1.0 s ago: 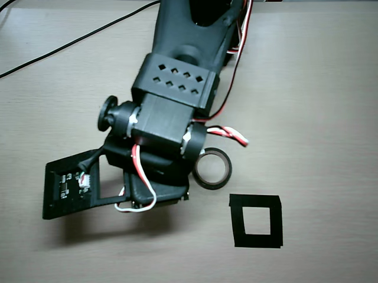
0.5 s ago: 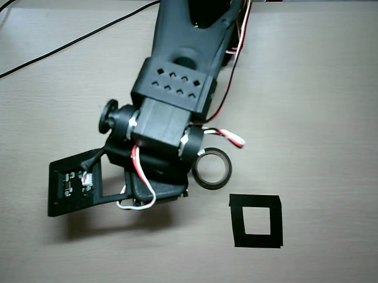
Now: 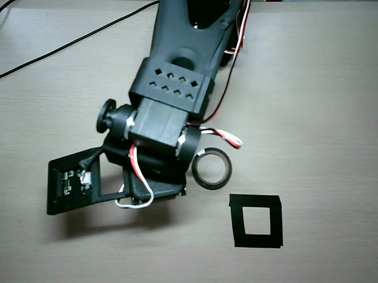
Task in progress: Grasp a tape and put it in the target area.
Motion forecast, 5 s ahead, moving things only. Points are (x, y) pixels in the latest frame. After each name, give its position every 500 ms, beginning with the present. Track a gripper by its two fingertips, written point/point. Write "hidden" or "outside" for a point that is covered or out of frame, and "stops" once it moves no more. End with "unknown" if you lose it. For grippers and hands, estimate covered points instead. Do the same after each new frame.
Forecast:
black tape roll: (212, 169) (212, 169) (212, 169) (212, 169) (212, 169) (212, 169) (227, 183) hidden hidden hidden hidden
robot gripper: (161, 180)/(162, 185) (159, 179)/(160, 184) (176, 160)/(179, 169) (198, 148)/(205, 163) (208, 146)/(214, 160) (206, 147)/(209, 154) (220, 164)/(223, 170) (235, 184)/(239, 190) (250, 206)/(255, 211) (249, 206)/(255, 211) (227, 203)/(234, 217)

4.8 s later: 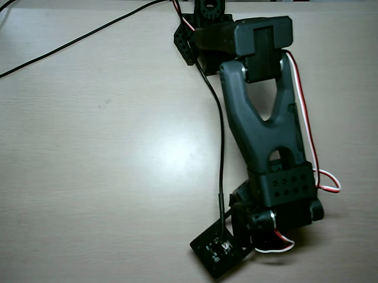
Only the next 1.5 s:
robot gripper: (249, 205)/(257, 215) (195, 200)/(200, 220) (152, 196)/(155, 225) (155, 199)/(157, 229)

